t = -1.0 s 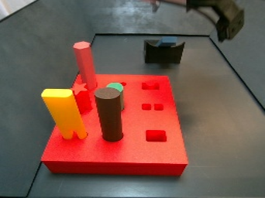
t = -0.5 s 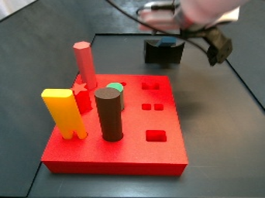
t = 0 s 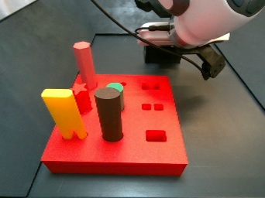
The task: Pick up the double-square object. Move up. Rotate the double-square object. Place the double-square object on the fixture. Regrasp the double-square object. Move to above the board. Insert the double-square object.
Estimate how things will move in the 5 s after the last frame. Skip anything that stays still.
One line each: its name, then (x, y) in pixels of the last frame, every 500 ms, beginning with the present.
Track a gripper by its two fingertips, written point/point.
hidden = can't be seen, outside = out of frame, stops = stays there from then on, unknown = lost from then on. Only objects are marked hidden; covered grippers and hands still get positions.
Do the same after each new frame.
blue double-square peg: hidden (171, 22) (174, 10) hidden hidden hidden hidden (131, 0) (137, 0) (151, 15) (159, 41)
gripper: (174, 46)/(159, 47) (177, 32)/(165, 33) (185, 13)/(171, 13) outside outside outside outside outside outside outside (172, 46)/(147, 45)

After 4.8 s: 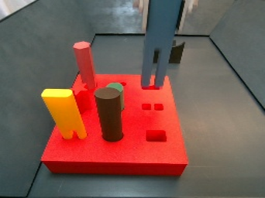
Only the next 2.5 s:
blue double-square peg: (158, 35) (159, 50) (160, 67) (160, 69) (160, 76) (159, 88)
gripper: (175, 29)/(149, 29) (173, 50)/(149, 50) (173, 64)/(150, 64) (172, 66)/(150, 66) (173, 73)/(152, 73) (169, 90)/(149, 89)

